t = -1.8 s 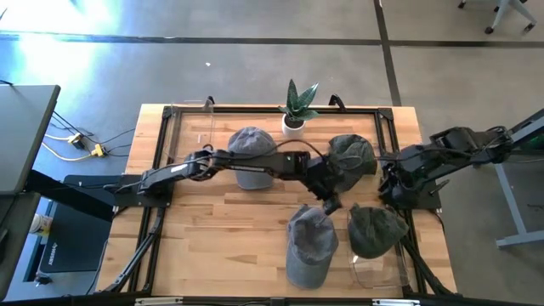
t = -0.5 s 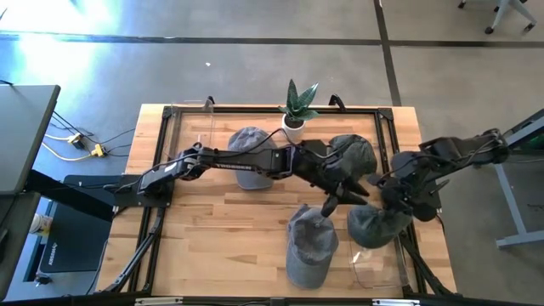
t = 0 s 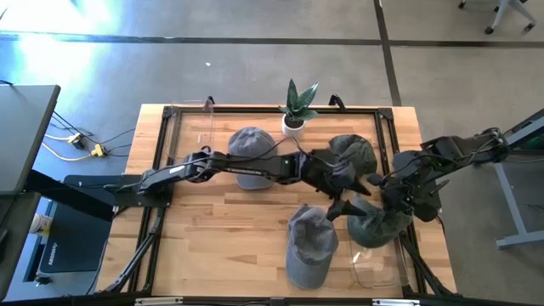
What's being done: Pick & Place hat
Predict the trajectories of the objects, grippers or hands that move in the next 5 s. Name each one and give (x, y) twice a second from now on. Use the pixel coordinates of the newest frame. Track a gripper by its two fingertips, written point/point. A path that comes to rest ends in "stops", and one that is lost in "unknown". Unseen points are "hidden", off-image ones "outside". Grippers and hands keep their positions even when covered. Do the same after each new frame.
robot's left gripper: (370, 195)/(367, 214) (370, 213)/(364, 230) (365, 226)/(360, 238) (361, 228)/(359, 238) (358, 226)/(357, 235) (359, 204)/(362, 213) (344, 183)/(347, 191) (300, 196)/(302, 201) (286, 221)/(286, 225) (276, 224)/(276, 224) (269, 217)/(269, 218)
robot's right gripper: (384, 222)/(383, 221) (388, 226)/(388, 226) (381, 220)/(381, 219) (381, 215)/(380, 214) (378, 206)/(376, 202) (381, 210)/(378, 201) (373, 213)/(371, 207) (361, 213)/(361, 212) (350, 200)/(349, 199) (325, 210)/(324, 202) (314, 225)/(313, 214)

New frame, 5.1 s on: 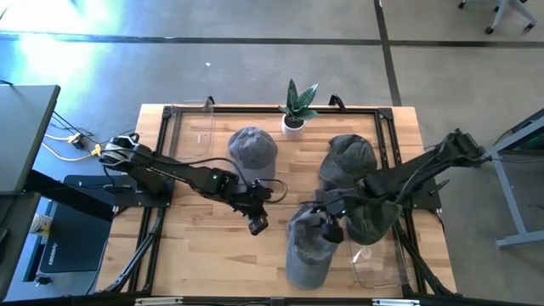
gray baseball cap: (311, 247) (311, 247) (303, 246) (297, 204) (289, 200) (281, 211) (287, 214) (290, 221) (290, 230) (290, 236) (289, 232)
robot's left gripper: (267, 217)/(267, 217) (260, 233)/(260, 233) (247, 234)/(247, 234) (246, 207)/(246, 208) (250, 204)/(250, 213) (273, 196)/(272, 218) (284, 198)/(280, 219) (291, 207)/(286, 228) (285, 230)/(278, 242) (271, 249)/(270, 249) (280, 231)/(271, 241)
robot's right gripper: (311, 226)/(311, 214) (320, 231)/(323, 217) (310, 237)/(310, 236) (293, 195)/(294, 194) (287, 209)/(287, 207) (282, 215)/(282, 214) (287, 221)/(286, 219) (292, 226)/(291, 224) (294, 229)/(293, 226) (306, 247)/(305, 245) (296, 242)/(295, 240)

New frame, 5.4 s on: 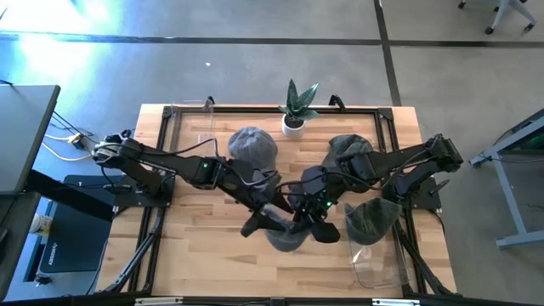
gray baseball cap: (287, 229) (287, 234) (283, 220) (278, 196) (281, 209) (284, 221) (286, 225) (288, 222) stops
robot's left gripper: (293, 215)/(286, 232) (278, 231)/(274, 238) (276, 217)/(276, 217) (275, 215)/(275, 215) (257, 237)/(254, 246) (264, 237)/(264, 243) (261, 231)/(262, 231) (264, 234)/(264, 234) (261, 235)/(261, 235) (267, 237)/(267, 237) (267, 242)/(266, 249)
robot's right gripper: (293, 234)/(292, 232) (292, 231)/(291, 229) (294, 216)/(294, 215) (291, 212)/(292, 211) (288, 244)/(288, 239) (286, 241)/(287, 231) (303, 227)/(303, 226) (300, 229)/(300, 229) (301, 236)/(301, 236) (308, 235)/(308, 235) (304, 256)/(302, 249)

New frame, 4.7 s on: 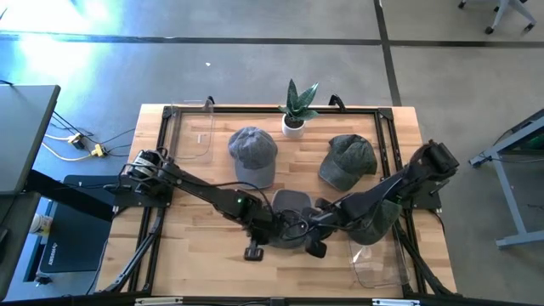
gray baseball cap: (291, 219) (290, 219) (290, 221) (290, 223) (290, 225) (290, 230) (287, 238) (276, 245) (271, 241) (274, 237) (278, 232)
robot's left gripper: (267, 244)/(267, 244) (266, 241)/(265, 248) (267, 243)/(265, 250) (287, 248)/(281, 263) (289, 235)/(290, 253) (290, 256)/(289, 266) (279, 265)/(279, 265) (267, 260)/(267, 260) (271, 232)/(271, 232) (282, 228)/(282, 228) (276, 239)/(276, 239)
robot's right gripper: (307, 235)/(307, 234) (306, 250)/(301, 241) (307, 241)/(306, 240) (305, 242)/(305, 242) (301, 234)/(301, 234) (299, 240)/(299, 240) (302, 254)/(302, 254) (303, 241)/(298, 231) (305, 211)/(299, 196) (311, 208)/(299, 194) (306, 207)/(291, 196)

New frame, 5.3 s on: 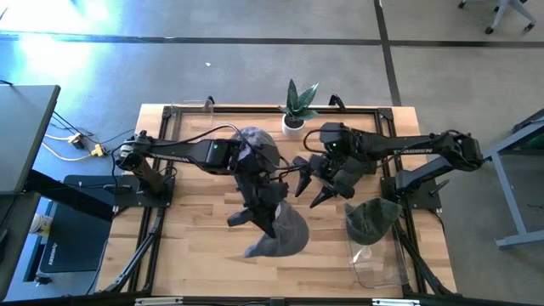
gray baseball cap: (280, 229) (252, 201) (252, 218) (257, 226) (262, 230) (262, 228) (264, 222) (265, 228) (266, 242) (272, 252) (305, 242)
robot's left gripper: (274, 239)/(274, 239) (245, 216)/(245, 216) (243, 222)/(243, 222) (252, 224)/(252, 224) (254, 232)/(254, 232) (255, 238)/(255, 238) (258, 232)/(258, 232) (255, 239)/(255, 239) (250, 247)/(250, 247) (250, 247)/(250, 247) (282, 225)/(278, 234)
robot's right gripper: (310, 206)/(296, 197) (302, 195)/(294, 182) (298, 203)/(288, 189) (276, 205)/(265, 192) (277, 215)/(263, 205) (295, 224)/(283, 218) (293, 210)/(284, 199) (276, 216)/(266, 204) (280, 239)/(265, 228) (282, 252)/(282, 252) (311, 237)/(311, 237)

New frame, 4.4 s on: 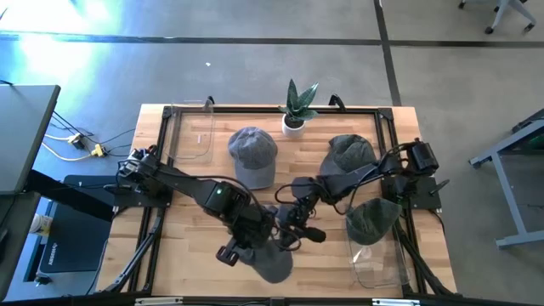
gray baseball cap: (268, 253) (302, 244) (315, 231) (311, 233) (306, 236) (299, 240) (287, 243) (280, 239) (277, 244) (275, 250) (277, 248)
robot's left gripper: (250, 247)/(250, 247) (278, 227)/(275, 234) (313, 226)/(300, 240) (297, 236)/(287, 243) (285, 241)/(284, 241) (283, 243)/(283, 243) (282, 244)/(282, 244) (280, 242)/(280, 242) (276, 245)/(276, 245) (273, 249)/(273, 249) (272, 250)/(272, 250)
robot's right gripper: (281, 252)/(279, 250) (308, 240)/(308, 240) (326, 217)/(325, 217) (337, 209)/(337, 208) (340, 218)/(340, 218) (324, 211)/(319, 205) (308, 208)/(294, 194) (314, 226)/(298, 216) (310, 213)/(297, 201) (311, 234)/(295, 223) (298, 228)/(287, 215)

